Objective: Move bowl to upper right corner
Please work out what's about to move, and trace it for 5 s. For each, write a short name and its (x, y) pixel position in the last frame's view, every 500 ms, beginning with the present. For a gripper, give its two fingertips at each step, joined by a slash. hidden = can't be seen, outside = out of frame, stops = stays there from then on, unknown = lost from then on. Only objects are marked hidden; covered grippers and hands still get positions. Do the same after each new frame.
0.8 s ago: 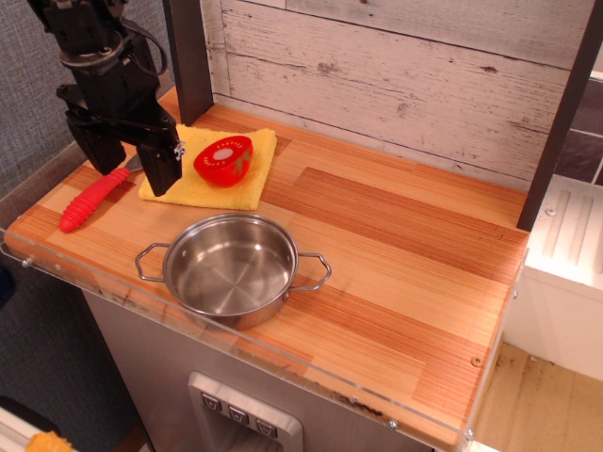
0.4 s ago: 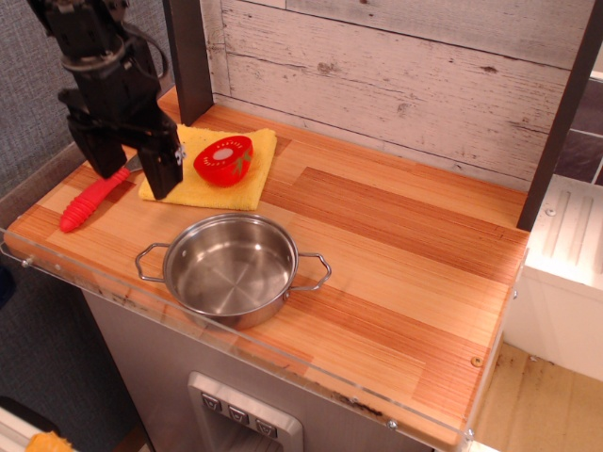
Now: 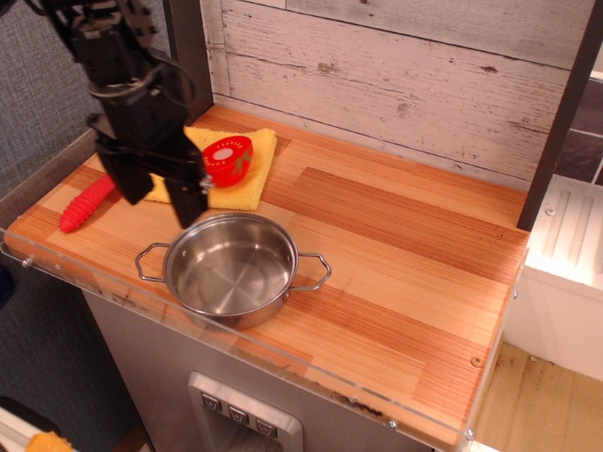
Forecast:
steel pot with two handles: (232, 270) (232, 270) (232, 270) (233, 269) (238, 265) (243, 261) (317, 228) (393, 195) (410, 189) (414, 197) (413, 201)
black robot gripper: (138, 200)/(189, 223) (183, 239)/(232, 273) (229, 278)/(274, 323) (246, 303)/(277, 337) (253, 298)/(275, 320) (261, 292)/(273, 302) (337, 260)/(348, 267) (415, 228)/(427, 235) (432, 225)/(444, 233) (440, 226)/(461, 245) (382, 180)/(426, 208)

